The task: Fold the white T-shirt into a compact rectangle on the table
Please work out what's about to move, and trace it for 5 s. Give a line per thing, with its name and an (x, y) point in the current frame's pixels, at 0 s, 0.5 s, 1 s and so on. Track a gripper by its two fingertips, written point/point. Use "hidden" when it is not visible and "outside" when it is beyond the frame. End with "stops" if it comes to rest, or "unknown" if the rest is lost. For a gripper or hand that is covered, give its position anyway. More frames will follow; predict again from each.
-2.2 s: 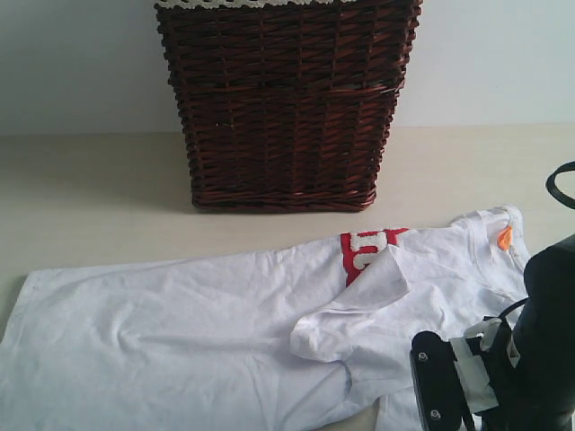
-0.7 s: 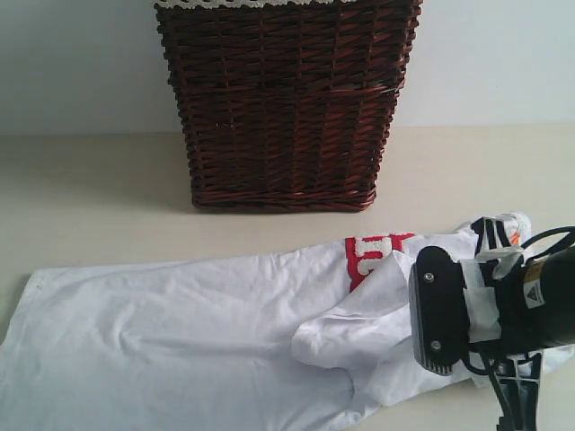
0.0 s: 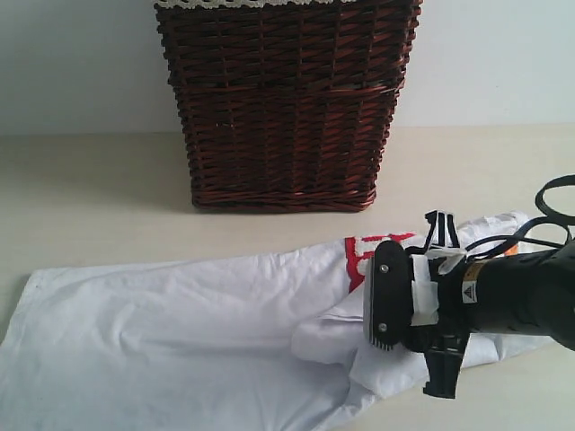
white T-shirt: (268, 332) (268, 332) (268, 332) (274, 341) (279, 346) (279, 346) (299, 351) (304, 351) stops
robot's right gripper: (396, 325)/(398, 277) (388, 242)/(412, 203) (403, 314)/(405, 307) (410, 355)/(411, 353) (400, 300)/(408, 281) (492, 346)/(493, 346) (548, 401)/(548, 400) (521, 347)/(529, 333) (567, 339)/outside (571, 282)/outside outside

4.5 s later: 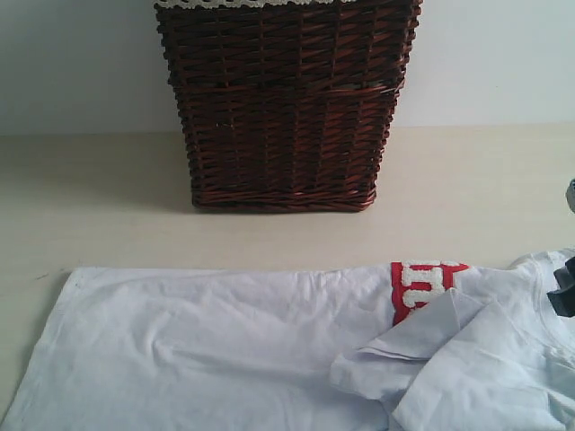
robot's right gripper: (571, 282)/outside outside (557, 298)/outside (559, 341)/outside outside (573, 396)/outside outside outside outside outside outside

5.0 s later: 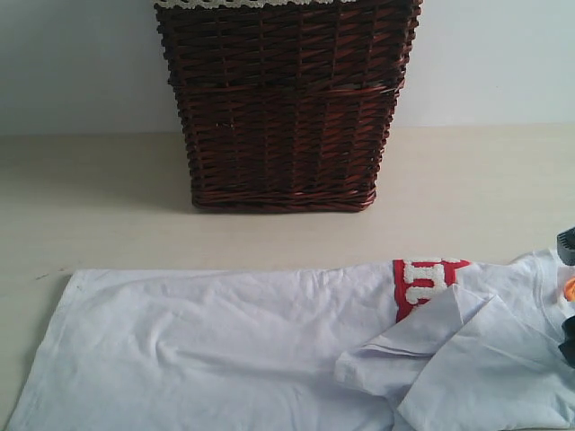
white T-shirt: (305, 349) (307, 348) (312, 347) (308, 348) (305, 349) (305, 349) (308, 347) (313, 346) (316, 344) stops

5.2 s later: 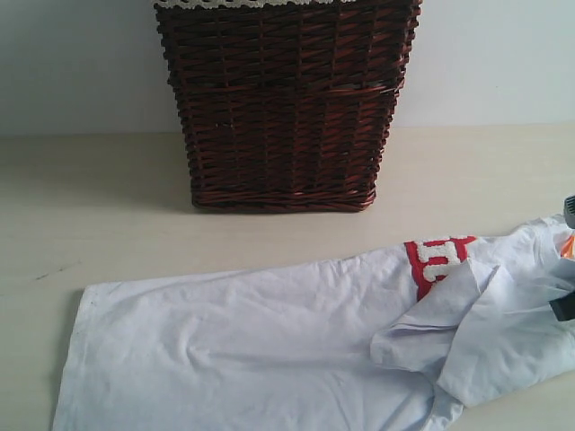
white T-shirt: (316, 339) (316, 339) (316, 339) (316, 339) (316, 339) (316, 339) (312, 336) (308, 334) (320, 330) (344, 336) (367, 340)
robot's right gripper: outside outside (536, 279)/outside (535, 286)/outside (535, 298)/outside outside (559, 309)/outside (548, 302)/outside (571, 296)/outside outside outside

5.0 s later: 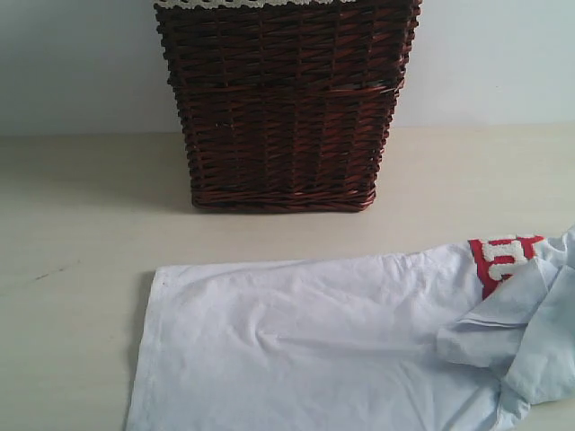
white T-shirt: (367, 340) (377, 346) (396, 349) (401, 345) (399, 338) (382, 327) (333, 334) (304, 348) (283, 364) (282, 365) (279, 367)
robot's right gripper: outside outside outside outside (573, 229)/outside (432, 223)/(447, 216) (327, 257)/(339, 245) (232, 324)/(243, 306) (212, 399)/(222, 377) outside/(217, 407) outside/(219, 390)

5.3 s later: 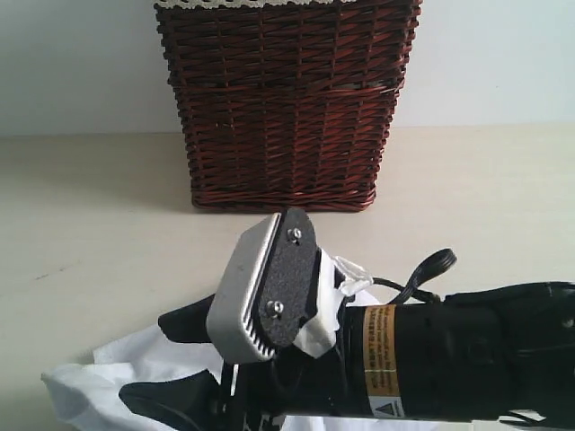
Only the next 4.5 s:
white T-shirt: (276, 368) (276, 368) (276, 368) (276, 368) (276, 368) (291, 360) (305, 351) (322, 350) (329, 350) (329, 350)
robot's right gripper: (132, 395)/(173, 323) (211, 429)/(212, 429) outside outside (225, 306)/(225, 305) (307, 304)/(308, 304) (394, 282)/(394, 282) (405, 264)/(405, 264) (474, 123)/(475, 123) outside

